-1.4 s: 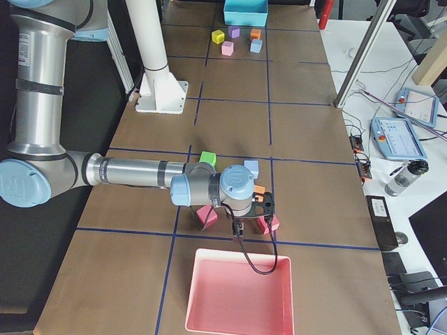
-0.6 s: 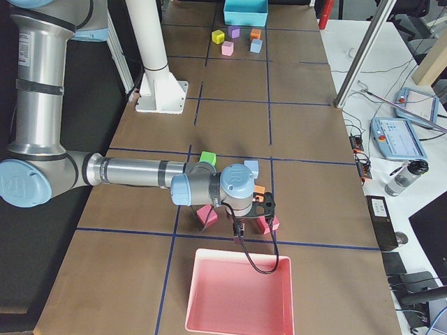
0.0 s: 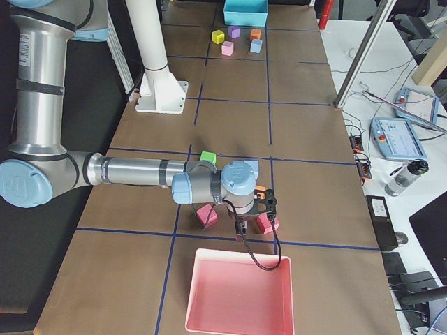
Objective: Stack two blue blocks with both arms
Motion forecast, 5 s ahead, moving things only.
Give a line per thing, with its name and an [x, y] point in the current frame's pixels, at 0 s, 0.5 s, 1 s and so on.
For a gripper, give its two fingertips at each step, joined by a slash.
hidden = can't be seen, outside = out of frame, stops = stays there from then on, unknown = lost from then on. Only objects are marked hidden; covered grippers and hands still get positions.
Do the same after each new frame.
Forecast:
light blue block: [251, 169] [251, 169] [251, 169] [251, 169] [251, 169] [251, 169] [251, 169] [251, 167] [253, 142] [255, 118] [251, 102]
robot's right gripper: [241, 211]/[241, 235] [249, 193]/[253, 217] [258, 167]/[261, 188] [256, 155]/[258, 173] [253, 157]/[255, 174] [251, 159]/[253, 175] [249, 162]/[251, 178] [249, 162]/[250, 176] [252, 151]/[253, 160] [257, 118]/[258, 126] [250, 92]/[250, 99]

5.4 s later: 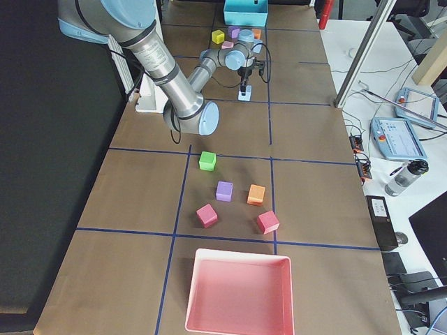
robot's left gripper: outside/[255, 4] outside/[255, 4] outside/[255, 4] outside/[256, 4] [260, 6]/[258, 12] [261, 21]/[258, 27] [262, 32]/[259, 38] [259, 36]/[257, 43] [257, 40]/[254, 47] stops
robot's right gripper: [244, 89]/[243, 95] [243, 92]/[242, 98] [243, 91]/[242, 99] [244, 87]/[243, 97] [250, 82]/[249, 93] [256, 85]/[255, 96] [259, 86]/[260, 98] [263, 87]/[265, 101] [269, 89]/[270, 102] [271, 95]/[273, 110] [272, 112]/[276, 128]

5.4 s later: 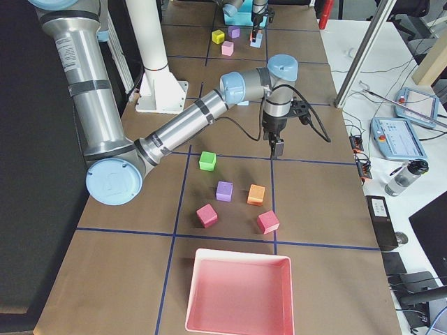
light blue block: [256, 40] [255, 49] [254, 59] [248, 72] [244, 81] [244, 84] [244, 87] [243, 89] stops
robot's left gripper: [255, 38]/[253, 42] [255, 43]/[255, 48] [252, 57]/[252, 62] [246, 71]/[245, 76] [243, 80]/[242, 86] [243, 84]/[242, 89] [242, 84]/[241, 90] [243, 85]/[242, 91] [243, 81]/[243, 91] [249, 72]/[249, 81] [255, 46]/[254, 55]
robot's right gripper: [266, 140]/[273, 158] [253, 174]/[259, 196] [250, 191]/[255, 214] [240, 203]/[244, 227] [240, 199]/[242, 224] [241, 198]/[244, 223] [242, 198]/[245, 223] [244, 198]/[247, 222] [244, 198]/[247, 222] [244, 199]/[247, 223] [239, 203]/[242, 228]

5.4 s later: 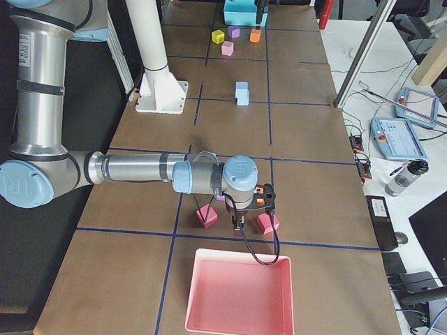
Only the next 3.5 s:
robot's left gripper: [260, 21]/[258, 28] outside/[258, 1] outside outside stops
robot's right gripper: [236, 206]/[237, 231] [234, 208]/[235, 233] [234, 207]/[236, 232] [235, 207]/[236, 232] [235, 207]/[237, 232] [235, 207]/[237, 232] [234, 208]/[236, 233] [233, 214]/[234, 240]

